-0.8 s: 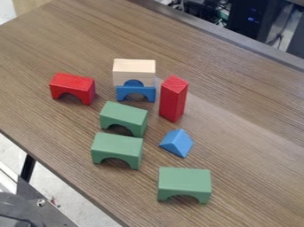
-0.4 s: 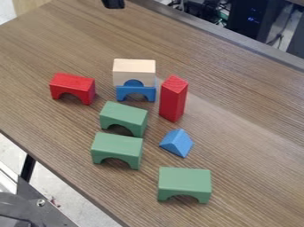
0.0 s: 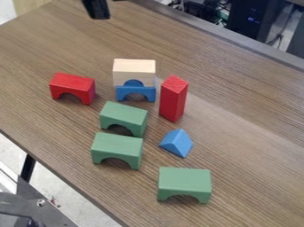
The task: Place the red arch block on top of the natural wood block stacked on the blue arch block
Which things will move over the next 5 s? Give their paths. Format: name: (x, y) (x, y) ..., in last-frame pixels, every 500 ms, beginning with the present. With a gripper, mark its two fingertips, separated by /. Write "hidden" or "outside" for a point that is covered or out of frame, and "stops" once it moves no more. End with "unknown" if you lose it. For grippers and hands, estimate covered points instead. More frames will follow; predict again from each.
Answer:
red arch block: (73, 88) (73, 88) (73, 88) (73, 88) (73, 88) (82, 73) (96, 48) (109, 30) (125, 35) (135, 40) (132, 50)
black robot gripper: (101, 18)/(120, 0) (79, 37)/(101, 18) (66, 61)/(89, 39) (68, 90)/(87, 64) (68, 97)/(84, 73) (78, 81)/(91, 61) (93, 54)/(105, 37) (107, 36)/(119, 19) (124, 42)/(133, 24) (135, 47)/(141, 29) (133, 58)/(138, 40)

